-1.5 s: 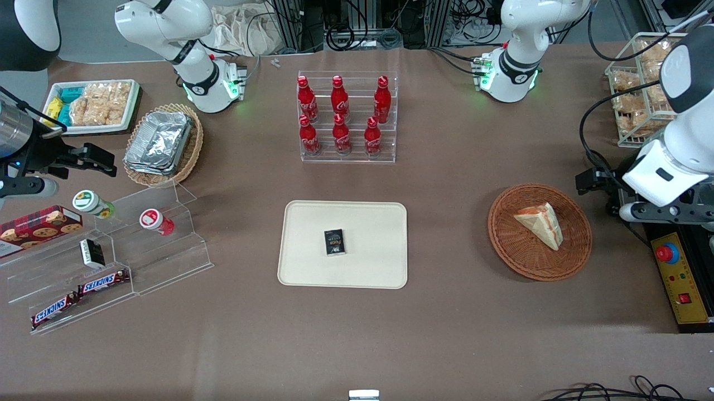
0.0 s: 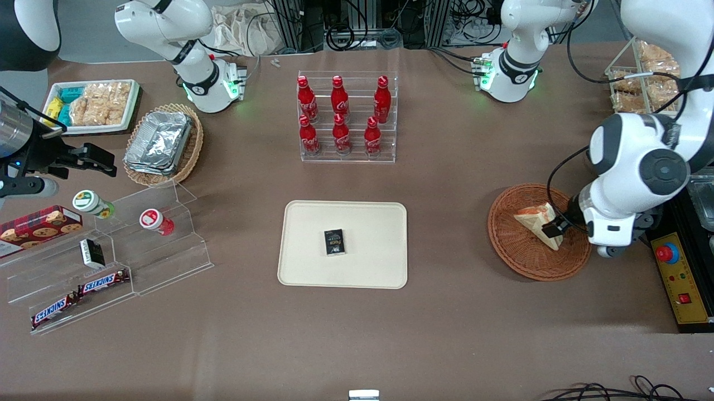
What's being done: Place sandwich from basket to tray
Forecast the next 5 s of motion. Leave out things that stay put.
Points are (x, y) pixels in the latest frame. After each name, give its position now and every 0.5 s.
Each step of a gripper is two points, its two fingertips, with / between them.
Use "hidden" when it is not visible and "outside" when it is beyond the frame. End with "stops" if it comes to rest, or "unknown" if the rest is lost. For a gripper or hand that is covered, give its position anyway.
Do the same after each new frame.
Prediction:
triangular sandwich: (541, 224) (541, 224) (541, 224) (541, 224) (547, 228) (561, 233) (511, 234) hidden hidden hidden (388, 250)
gripper: (554, 234)/(578, 212) (546, 230)/(567, 209) (540, 229)/(560, 208) (538, 227)/(553, 211) (548, 227)/(554, 222) (568, 228)/(573, 224) (491, 225)/(497, 222) (404, 230)/(410, 229) (395, 239)/(401, 239) (391, 244)/(400, 243) (382, 249)/(411, 247)

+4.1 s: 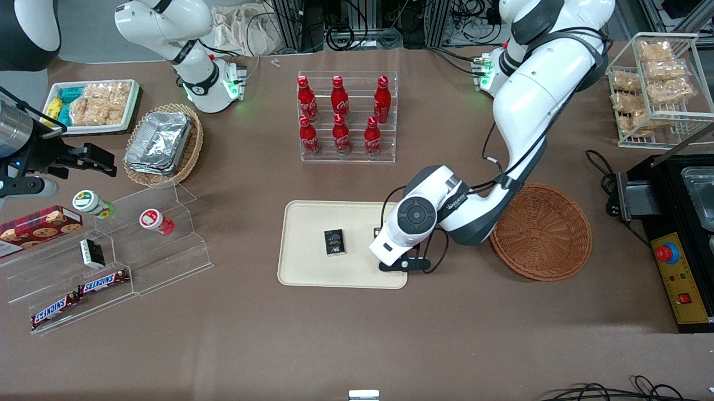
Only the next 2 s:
gripper: (394, 241)/(400, 241) (386, 245)/(401, 244) (389, 254)/(421, 251) (448, 243)/(485, 235) (516, 218)/(557, 212)

